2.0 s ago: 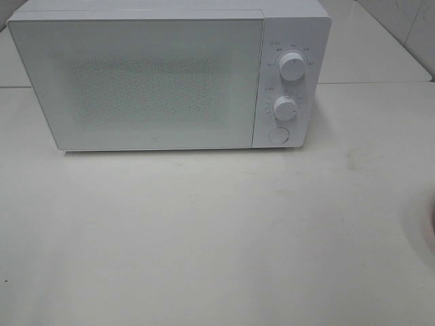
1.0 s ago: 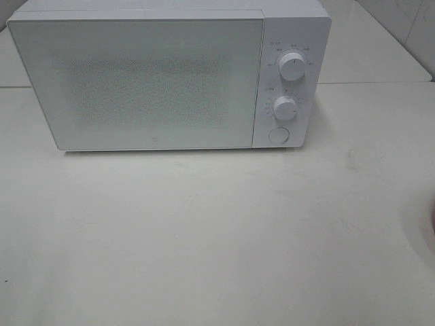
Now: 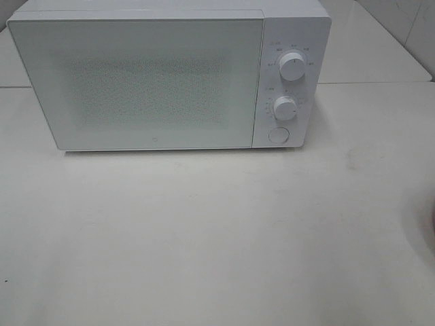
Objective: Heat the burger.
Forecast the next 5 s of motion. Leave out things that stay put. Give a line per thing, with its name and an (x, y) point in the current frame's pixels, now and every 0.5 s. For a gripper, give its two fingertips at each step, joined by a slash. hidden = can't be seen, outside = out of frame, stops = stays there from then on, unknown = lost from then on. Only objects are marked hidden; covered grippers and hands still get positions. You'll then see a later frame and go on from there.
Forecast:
black robot gripper: outside outside (396, 88)/(400, 86) (385, 87)/(391, 84) (369, 94)/(375, 92) (333, 124)/(340, 122) (313, 151)/(319, 151) (313, 148)/(319, 147) (326, 143)/(331, 140) (329, 159)/(333, 156) (320, 170)/(323, 167)

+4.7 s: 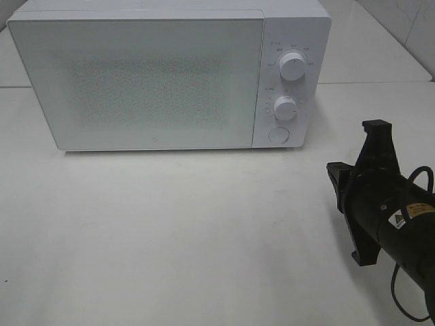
white microwave door: (144, 83) (144, 83) (144, 83) (144, 83) (144, 83) (144, 83) (144, 83) (144, 83) (144, 83) (127, 115) (92, 146)
black robot gripper: (329, 168)/(332, 165) (314, 171)/(318, 168) (297, 163)/(300, 161) (281, 144)/(284, 141) (277, 138)/(280, 136) (276, 137)/(279, 135) stops

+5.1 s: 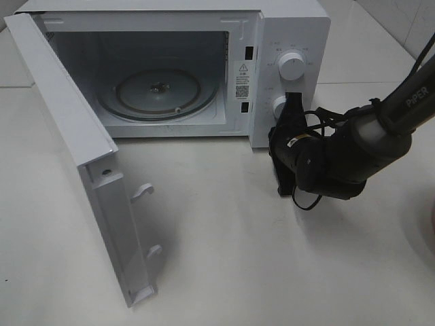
black robot gripper: (275, 135)/(278, 132) (275, 135)/(277, 132) (279, 141)/(281, 138) (286, 156)/(289, 152) (297, 181)/(301, 177) (323, 227)/(329, 227) (402, 239)/(409, 238) outside outside (425, 237)/(434, 231) (412, 252)/(434, 239)

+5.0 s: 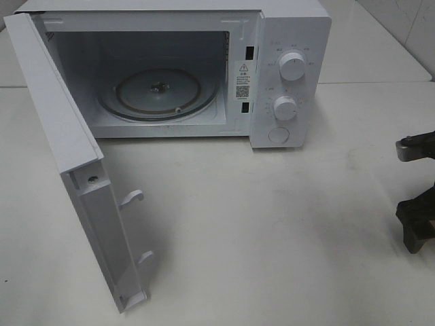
pink plate: hidden hidden hidden hidden hidden hidden hidden hidden (428, 194) (406, 168) (375, 162)
black robot gripper: (412, 252)/(434, 239) (409, 255)/(434, 238) (419, 241)/(434, 227) (429, 230)/(434, 216) (430, 226)/(434, 212) (429, 223)/(434, 211) (424, 221)/(429, 211) (413, 219)/(417, 209) (400, 213)/(404, 203) (395, 198)/(398, 189) (379, 194)/(382, 184)

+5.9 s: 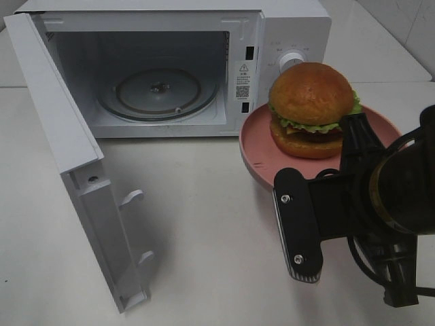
pink plate: (321, 149) (288, 155) (264, 157) (256, 156) (240, 163) (218, 164) (196, 149) (174, 134) (162, 127) (153, 126) (149, 112)
burger with lettuce: (313, 111) (274, 114) (246, 116) (236, 117) (220, 128) (201, 130) (183, 116) (166, 101) (155, 94) (148, 95) (144, 83)
black robot gripper: (351, 185)/(353, 175) (329, 189)/(331, 178) (313, 188)/(314, 177) (310, 184)/(311, 173) (302, 187)/(303, 176) (282, 180)/(283, 170) (252, 161)/(253, 152) (222, 143)/(223, 134) (205, 133)/(206, 124) (192, 130)/(194, 122) (186, 116)/(187, 108)

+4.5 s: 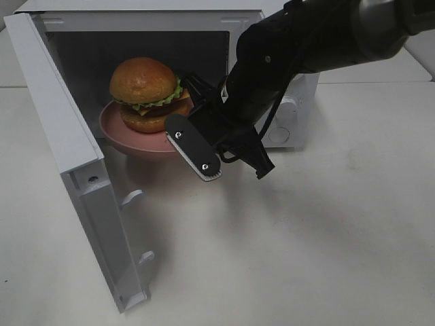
pink plate: (153, 126) (149, 112) (145, 98) (143, 91) (145, 89) (148, 89) stops
burger with lettuce: (148, 95) (144, 83) (140, 70) (137, 64) (138, 63) (139, 64) stops
black robot gripper: (192, 130)/(194, 122) (186, 116)/(187, 108) (179, 102)/(180, 95) (174, 96)/(176, 89) (172, 96)/(173, 89) (173, 108)/(175, 87) (186, 126)/(186, 91) (206, 142)/(204, 98) (225, 158)/(221, 105) (259, 170)/(268, 157) (282, 177)/(300, 194)

